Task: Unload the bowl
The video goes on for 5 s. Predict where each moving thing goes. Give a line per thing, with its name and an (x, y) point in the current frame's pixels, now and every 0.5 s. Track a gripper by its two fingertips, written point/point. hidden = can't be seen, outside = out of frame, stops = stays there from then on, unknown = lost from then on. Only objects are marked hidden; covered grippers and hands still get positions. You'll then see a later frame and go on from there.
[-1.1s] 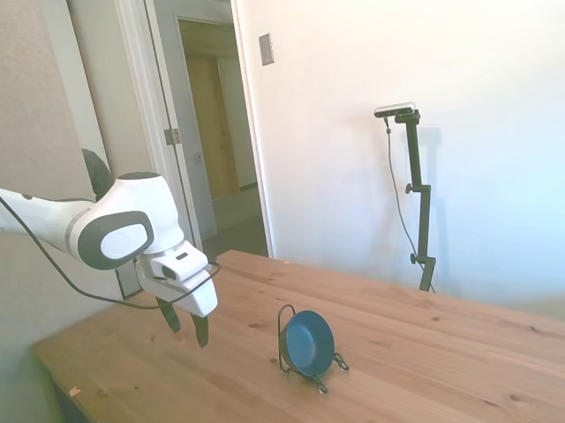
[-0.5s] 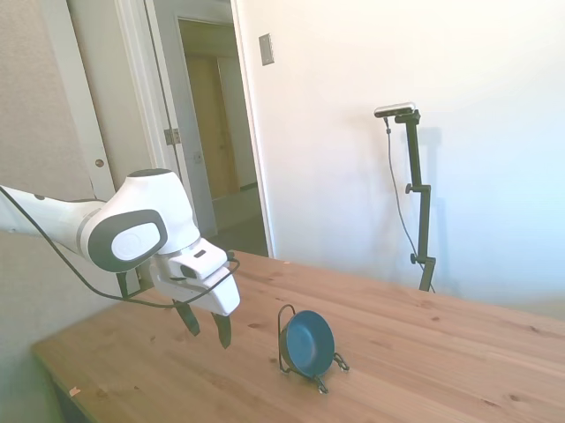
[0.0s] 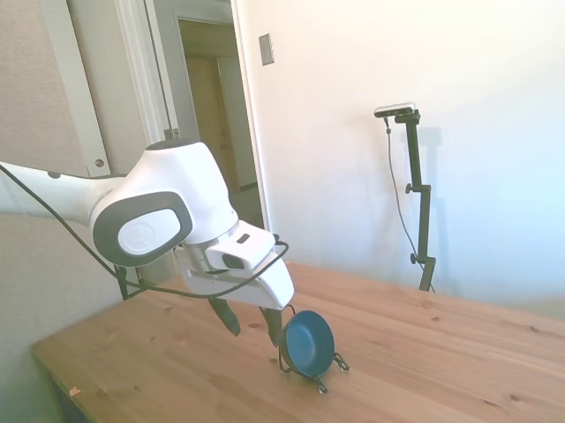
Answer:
blue bowl: (307, 344) (307, 344) (307, 344) (307, 344) (307, 344) (307, 344) (307, 344) (308, 344) (296, 338) (247, 345) (232, 366)
gripper: (272, 341)/(236, 331) (302, 334)/(263, 323) (302, 336)/(259, 327) (307, 339)/(265, 331) (302, 342)/(261, 336) (303, 343)/(263, 339) (292, 340)/(272, 338) (282, 341)/(277, 341) (268, 331)/(268, 331) (222, 332)/(222, 332) (203, 360)/(203, 360)

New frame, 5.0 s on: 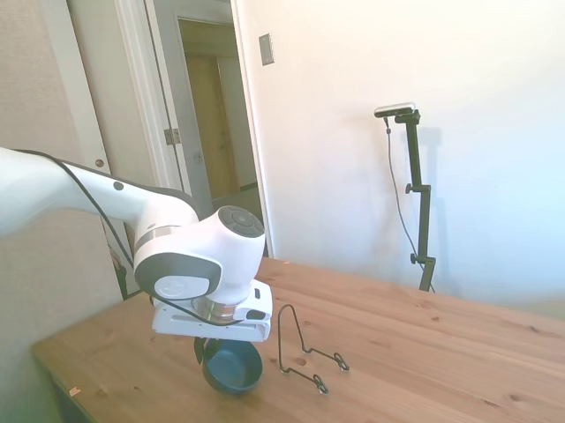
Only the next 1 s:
gripper: (203, 360)/(203, 360) (210, 363)/(210, 363) (216, 370)/(204, 368)

